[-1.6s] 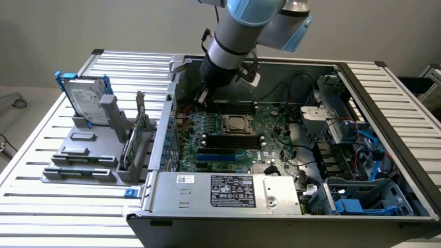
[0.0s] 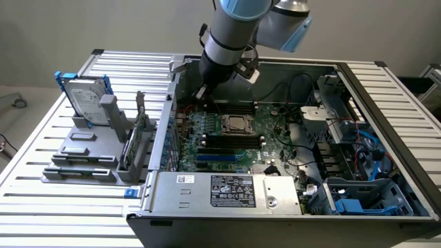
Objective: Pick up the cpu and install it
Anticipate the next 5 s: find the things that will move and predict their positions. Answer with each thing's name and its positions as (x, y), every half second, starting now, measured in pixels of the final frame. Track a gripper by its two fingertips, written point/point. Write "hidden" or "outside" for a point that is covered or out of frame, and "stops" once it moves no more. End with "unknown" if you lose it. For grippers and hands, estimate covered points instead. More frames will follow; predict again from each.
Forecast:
thin metal CPU socket lever: (216, 105) (216, 105) (216, 105) (216, 105) (216, 105) (216, 105) (216, 105) (217, 105) (219, 105) (221, 104) (225, 105)
gripper: (203, 103)/(203, 102) (205, 102)/(205, 102) (206, 102)/(206, 102) (208, 101)/(208, 101) (207, 101)/(207, 101) (205, 101)/(205, 101) (206, 101)/(206, 100) (209, 100)/(209, 100) (212, 100)/(212, 100) (216, 100)/(216, 100) (219, 99)/(219, 99)

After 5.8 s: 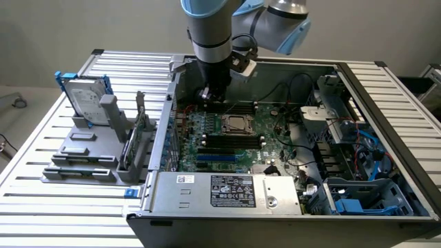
gripper: (221, 101)/(221, 101) (224, 102)/(224, 102) (226, 104)/(226, 104) (226, 106)/(226, 106) (226, 107)/(226, 107) (225, 108)/(226, 108) stops

